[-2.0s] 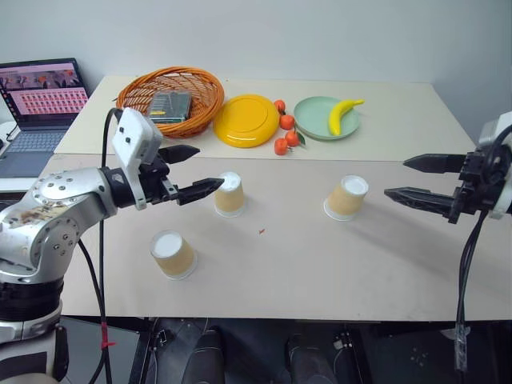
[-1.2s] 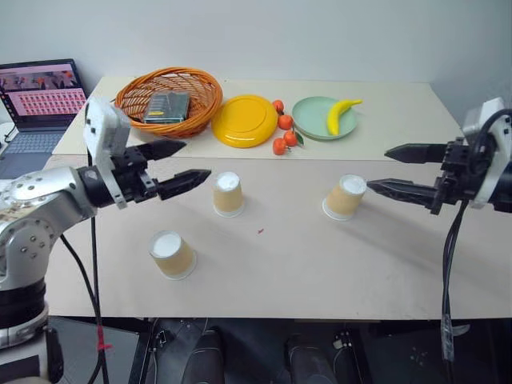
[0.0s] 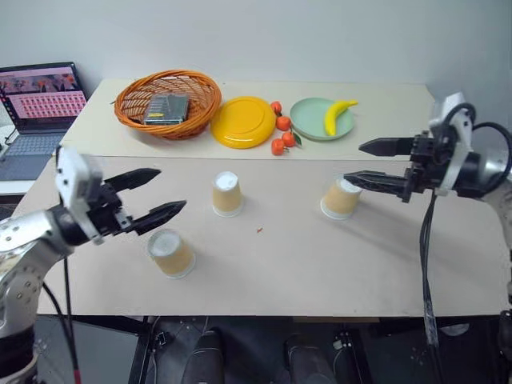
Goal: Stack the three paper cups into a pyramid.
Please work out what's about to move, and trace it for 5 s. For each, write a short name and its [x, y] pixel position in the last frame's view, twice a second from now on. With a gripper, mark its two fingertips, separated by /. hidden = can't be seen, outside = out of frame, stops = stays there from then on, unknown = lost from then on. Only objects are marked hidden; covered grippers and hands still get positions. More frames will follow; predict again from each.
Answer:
tan paper cup: [174, 254] [175, 254] [176, 254] [178, 254] [207, 241] [256, 228] [284, 213] [288, 217] [284, 221] stops
left gripper: [161, 170]/[186, 201] [161, 191]/[185, 218] [167, 209]/[190, 231] [173, 228]/[194, 244] [208, 216]/[224, 238] [268, 204]/[275, 234] [296, 190]/[303, 220] [302, 194]/[308, 223] [299, 194]/[304, 228] [288, 179]/[297, 213] [237, 157]/[252, 191]
right gripper: [358, 147]/[343, 176] [349, 148]/[337, 177] [348, 145]/[336, 175] [347, 142]/[334, 173] [355, 151]/[340, 182] [363, 163]/[342, 193] [369, 176]/[344, 207] [373, 173]/[345, 204] [375, 172]/[347, 203] [375, 173]/[348, 204] [367, 173]/[350, 206]

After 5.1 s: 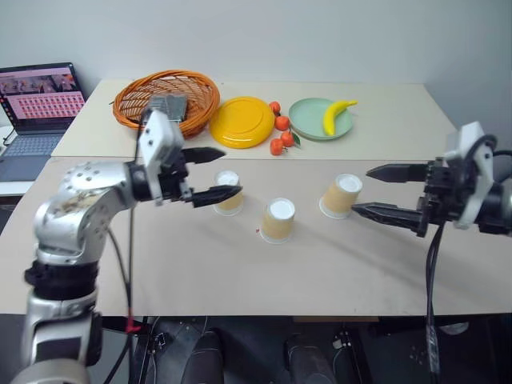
tan paper cup: [230, 194] [230, 194] [230, 194] [230, 194] [230, 197] [230, 201] [232, 222] [247, 224] [254, 219] stops
left gripper: [226, 153]/[243, 187] [184, 182]/[212, 203] [202, 176]/[230, 194] [215, 170]/[242, 187] [220, 173]/[243, 191] [223, 175]/[243, 194] [229, 195]/[244, 215] [247, 198]/[260, 218] [255, 194]/[269, 215] [261, 191]/[278, 219] [258, 160]/[278, 193]
right gripper: [366, 174]/[350, 206] [341, 167]/[330, 200] [364, 166]/[350, 200] [372, 164]/[357, 198] [374, 163]/[358, 197] [374, 162]/[357, 195] [372, 161]/[353, 194] [376, 163]/[357, 196] [387, 164]/[366, 198] [391, 163]/[369, 197] [398, 171]/[375, 201]

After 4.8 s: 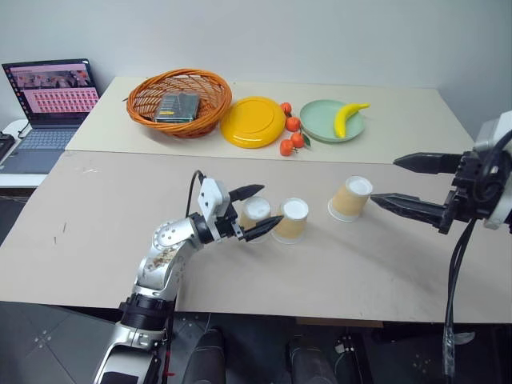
tan paper cup: [346, 198] [346, 198] [346, 198] [345, 196] [345, 194] [321, 176] [294, 166] [275, 178] [265, 186] [267, 191] [270, 194]
left gripper: [265, 186]/[284, 216] [247, 121]/[269, 158] [228, 176]/[239, 215] [224, 176]/[238, 216] [222, 177]/[238, 217] [203, 182]/[223, 219] [190, 187]/[211, 222] [195, 187]/[217, 221] [197, 186]/[220, 220] [197, 182]/[220, 216] [197, 180]/[221, 214]
right gripper: [393, 162]/[370, 197] [406, 184]/[381, 207] [389, 187]/[365, 203] [371, 181]/[348, 197] [358, 175]/[333, 192] [330, 152]/[311, 177] [301, 136]/[286, 170] [279, 153]/[267, 183] [268, 160]/[257, 191] [268, 165]/[258, 196] [266, 162]/[259, 199]

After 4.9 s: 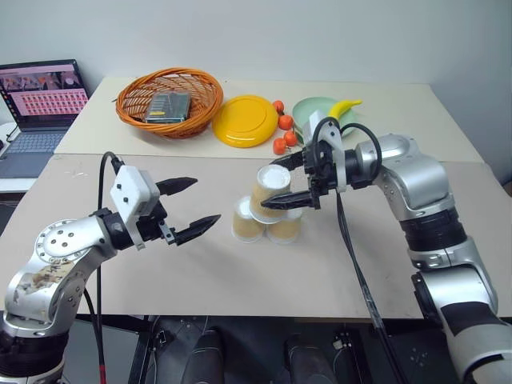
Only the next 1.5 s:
left gripper: [198, 180]/[221, 214] [197, 180]/[221, 214] [190, 166]/[216, 195] [192, 161]/[218, 186]
right gripper: [267, 166]/[260, 203] [261, 146]/[257, 181] [336, 149]/[326, 180] [404, 151]/[385, 180]

